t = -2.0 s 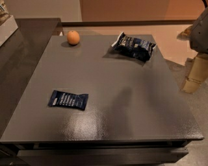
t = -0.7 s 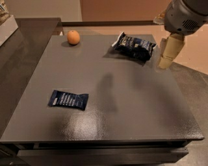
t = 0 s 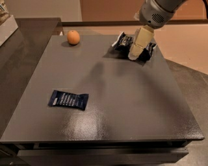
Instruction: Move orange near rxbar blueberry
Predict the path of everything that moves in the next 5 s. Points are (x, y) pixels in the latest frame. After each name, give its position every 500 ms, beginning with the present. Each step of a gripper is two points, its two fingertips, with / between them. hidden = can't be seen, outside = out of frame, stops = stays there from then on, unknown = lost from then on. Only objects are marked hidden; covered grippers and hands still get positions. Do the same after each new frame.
robot gripper with tan fingers: (132, 59)/(135, 17) (116, 52)/(126, 15) (103, 46)/(116, 14) (91, 46)/(106, 17) (83, 47)/(98, 20) (76, 48)/(92, 23) (69, 49)/(85, 27) (66, 50)/(82, 28) (67, 49)/(80, 30) (69, 48)/(78, 32) (69, 45)/(76, 33)

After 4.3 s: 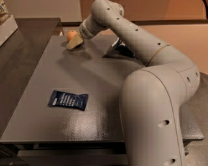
orange: (73, 38) (73, 37) (72, 36) (72, 36) (76, 40) (78, 48) (77, 59) (74, 69) (72, 77) (73, 79) (73, 81)
robot gripper with tan fingers: (68, 48)/(79, 32) (69, 46)/(76, 33) (70, 44)/(74, 34) (72, 42)/(73, 35) (76, 46)/(77, 38) (79, 55)/(80, 46) (79, 66)/(79, 56) (77, 76)/(76, 65) (75, 85)/(74, 72) (76, 87)/(75, 74) (76, 89)/(75, 76)

